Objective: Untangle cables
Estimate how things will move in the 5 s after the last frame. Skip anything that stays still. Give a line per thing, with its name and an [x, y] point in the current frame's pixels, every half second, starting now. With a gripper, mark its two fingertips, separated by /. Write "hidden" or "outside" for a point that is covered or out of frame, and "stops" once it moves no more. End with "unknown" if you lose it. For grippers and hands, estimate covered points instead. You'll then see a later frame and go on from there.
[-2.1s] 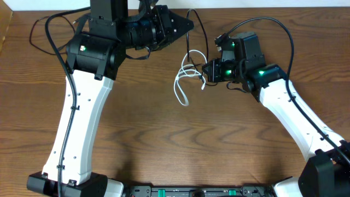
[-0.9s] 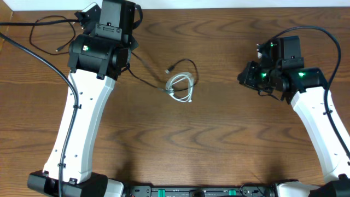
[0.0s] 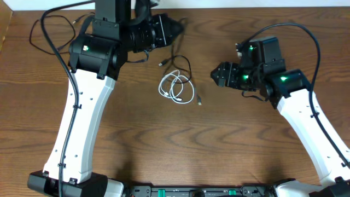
black cable: [179, 59] [200, 52] [192, 58] [185, 64] [182, 69] [181, 74] [180, 78] [178, 80] [177, 81] stops
white cable: [176, 87] [201, 86] [212, 94] [223, 103] [225, 105] [225, 106] [225, 108] [224, 109] [223, 110] stops
robot's left gripper: [183, 25]/[184, 25] [196, 19]/[197, 20] [192, 23]/[193, 24] [155, 18]/[156, 18] [146, 34]/[147, 34] [137, 43]/[138, 42] [135, 35]/[136, 34] [128, 31]/[129, 31] [123, 35]/[124, 35] stops
robot's right gripper: [211, 74]/[229, 78] [203, 61]/[224, 64] [186, 66]/[207, 63] [204, 68]/[227, 70] [205, 79]/[228, 82] [195, 83]/[218, 84] [190, 87]/[212, 84] [185, 81]/[206, 74] [213, 60]/[233, 65] [186, 92]/[205, 77] [186, 95]/[198, 80]

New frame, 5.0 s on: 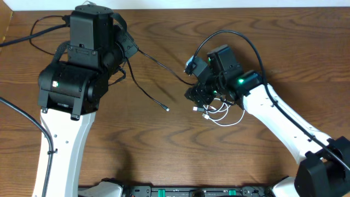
black cable: [176, 82] [176, 82] [176, 82] [174, 85] [172, 88] [171, 91] [173, 98] [175, 104] [176, 108] stops
white cable: [221, 112] [221, 112] [221, 112] [212, 112] [204, 113] [196, 113] [196, 114] [196, 115] [196, 115] [196, 115] [195, 110]
robot's left gripper: [122, 36]/[123, 35] [122, 37]/[123, 36] [122, 37]/[123, 36] [123, 37]/[125, 36] [120, 43]/[127, 39] [123, 52]/[141, 40] [145, 59]/[162, 47] [135, 69]/[151, 54] [127, 79]/[144, 66] stops
robot's right gripper: [186, 95]/[198, 80] [187, 92]/[196, 81] [188, 91]/[195, 82] [190, 87]/[190, 87] [178, 77]/[178, 77] [177, 69]/[177, 69] [172, 65]/[172, 65] [180, 70]/[186, 67] [197, 95]/[216, 95] [185, 119]/[203, 117] [198, 118]/[198, 118]

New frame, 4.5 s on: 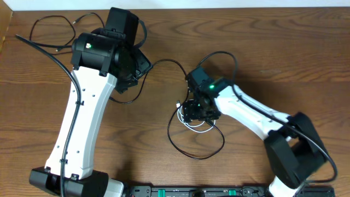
black cable: [176, 108] [175, 106] [175, 105] [177, 105] [191, 107] [208, 108] stops
white cable: [196, 115] [195, 110] [205, 96] [236, 80] [274, 90] [267, 102] stops
robot's right gripper: [185, 119]/[202, 117] [199, 118]/[199, 118] [216, 70]/[216, 70] [287, 60]/[287, 60] [348, 74]/[348, 74] [302, 64]/[326, 86] [232, 86]/[258, 95] [211, 104]/[232, 111] [213, 112]/[224, 118] [212, 109]/[221, 114] [214, 111]/[214, 111]

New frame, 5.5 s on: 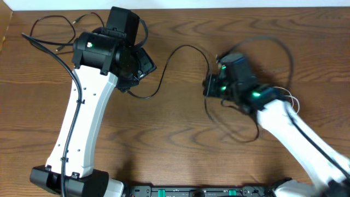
black cable: [197, 90] [191, 79] [185, 84] [180, 87] [179, 88] [179, 88] [172, 86] [142, 75] [85, 72] [48, 80] [40, 89]
robot's left gripper: [132, 78]/[150, 67] [164, 65]/[180, 54] [177, 63]/[191, 50] [180, 60]/[188, 51] [182, 58]/[186, 53] [183, 56]/[184, 55] [175, 53]/[176, 52] [131, 29]/[131, 28] [63, 35]/[63, 34] [3, 50]/[2, 49] outside
robot's right gripper: [204, 84]/[204, 84] [203, 75]/[203, 75] [190, 76]/[190, 76] [186, 79]/[186, 79] [186, 79]/[186, 79] [186, 80]/[186, 80] [179, 88]/[199, 75] [181, 89]/[202, 77] stops

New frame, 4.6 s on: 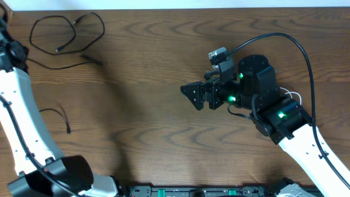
black cable: [41, 82] [40, 90] [38, 99] [46, 96] [57, 90] [55, 87] [54, 85] [54, 85] [54, 85] [54, 83] [55, 79]
robot's left gripper: outside outside outside [15, 84]/[16, 83] [33, 73]/[48, 61] [14, 100]/[32, 83] [16, 135]/[27, 116] [29, 127]/[34, 116] [33, 123]/[36, 116] [40, 110]/[41, 109] [55, 89]/[55, 89]
robot's right gripper: [182, 88]/[203, 77] [183, 88]/[204, 77] [182, 88]/[203, 78] [179, 87]/[201, 80] [178, 88]/[199, 81] stops

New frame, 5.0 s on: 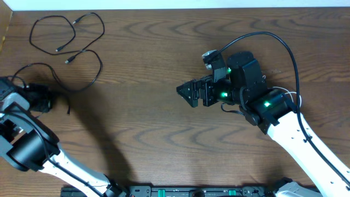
black cable: [55, 79] [54, 81] [54, 82] [54, 82] [54, 82] [54, 84] [54, 87] stops
robot's left gripper: [55, 89]/[55, 89] [41, 90]/[43, 73] [47, 59]/[60, 43] [91, 61]/[109, 53] [96, 67]/[103, 65] [97, 67]/[97, 66] [86, 70]/[90, 66] [73, 67]/[82, 55] [33, 99]/[41, 83] [38, 110]/[46, 94] [44, 109]/[49, 99]

